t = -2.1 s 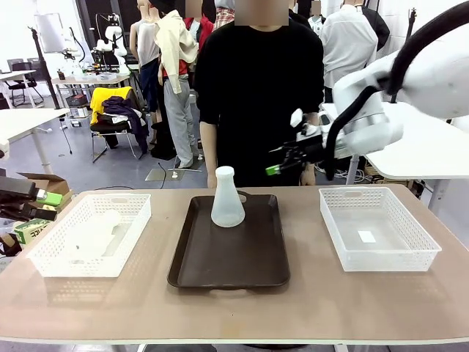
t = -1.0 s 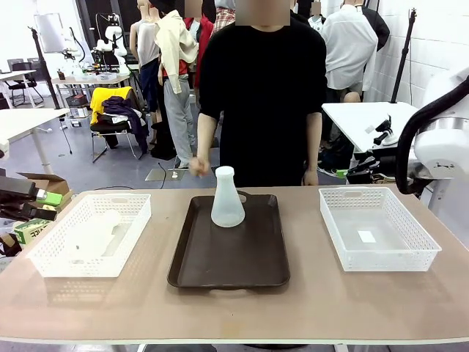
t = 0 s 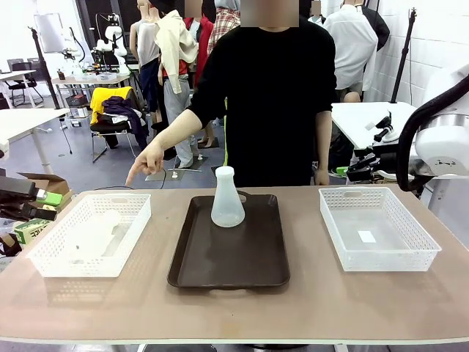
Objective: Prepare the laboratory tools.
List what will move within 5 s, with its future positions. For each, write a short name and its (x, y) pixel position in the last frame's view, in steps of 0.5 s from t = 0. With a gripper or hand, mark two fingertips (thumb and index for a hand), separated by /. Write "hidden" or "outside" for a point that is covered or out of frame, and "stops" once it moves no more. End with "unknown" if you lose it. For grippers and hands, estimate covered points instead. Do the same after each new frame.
hand on the left: (152, 172)/(127, 184) (153, 170)/(128, 183) (154, 168)/(129, 181) (154, 167)/(129, 181) (154, 168)/(130, 182) (172, 169)/(154, 179) (195, 170)/(185, 175) (208, 178)/(202, 182) (214, 188)/(209, 193) stops
hand on the right: (316, 185)/(320, 190) (314, 185)/(319, 190) (308, 184)/(313, 189) (306, 185)/(311, 190) (306, 185)/(311, 190) (305, 185)/(310, 190) stops
robot's left gripper: (60, 201)/(56, 216) (60, 201)/(56, 216) (87, 189)/(66, 199) (100, 203)/(69, 205) (115, 204)/(87, 205) (120, 217)/(93, 217) (122, 226)/(97, 225) (121, 229)/(99, 229) (118, 229)/(104, 228) stops

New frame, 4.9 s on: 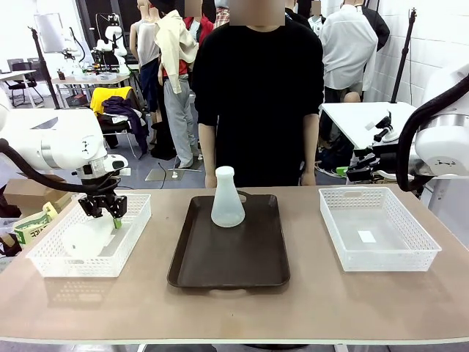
translucent plastic conical flask: (89, 236) (89, 236) (89, 235) (79, 213) (80, 192) (83, 172) (89, 173) (122, 164) (156, 156) (184, 160) (210, 167)
hand on the left: (215, 188)/(211, 194) (216, 188)/(211, 194) (217, 188)/(213, 194) (219, 187)/(214, 193) (224, 185)/(220, 192) (229, 183)/(226, 191) (229, 183)/(226, 191) (226, 185)/(222, 191) (222, 186)/(218, 192) stops
hand on the right: (302, 185)/(307, 190) (302, 185)/(307, 190) (303, 185)/(308, 190) (301, 185)/(310, 188) (287, 175)/(292, 182) (270, 163)/(270, 175) (269, 176)/(268, 197) (269, 177)/(269, 199) stops
robot's left gripper: (118, 229)/(104, 229) (118, 229)/(104, 229) (118, 226)/(104, 226) (111, 199)/(96, 198) (112, 173)/(97, 171) (117, 153)/(103, 151) (122, 153)/(109, 152) (122, 153)/(109, 152) (176, 139)/(165, 137) (216, 125)/(211, 121) (232, 148)/(231, 137)

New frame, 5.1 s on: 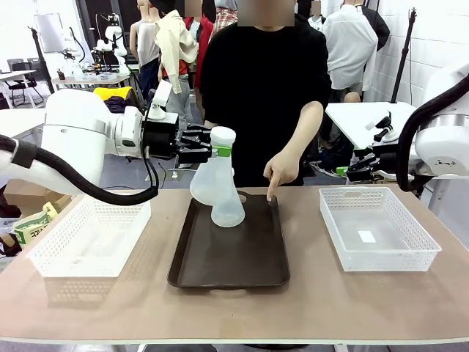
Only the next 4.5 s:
translucent plastic conical flask: (215, 169) (219, 184) (225, 204) (233, 219) (228, 227) stops
hand on the right: (268, 177)/(268, 201) (272, 173)/(271, 193) (277, 169)/(275, 185) (297, 175)/(299, 182) (301, 185)/(303, 190) (301, 185)/(305, 190) (302, 184)/(307, 190) stops
robot's left gripper: (232, 148)/(232, 138) (230, 148)/(230, 138) (242, 184)/(242, 176) (248, 200)/(249, 190) (243, 210)/(243, 200) (241, 209)/(242, 198) (234, 214)/(236, 196) (230, 215)/(233, 200) stops

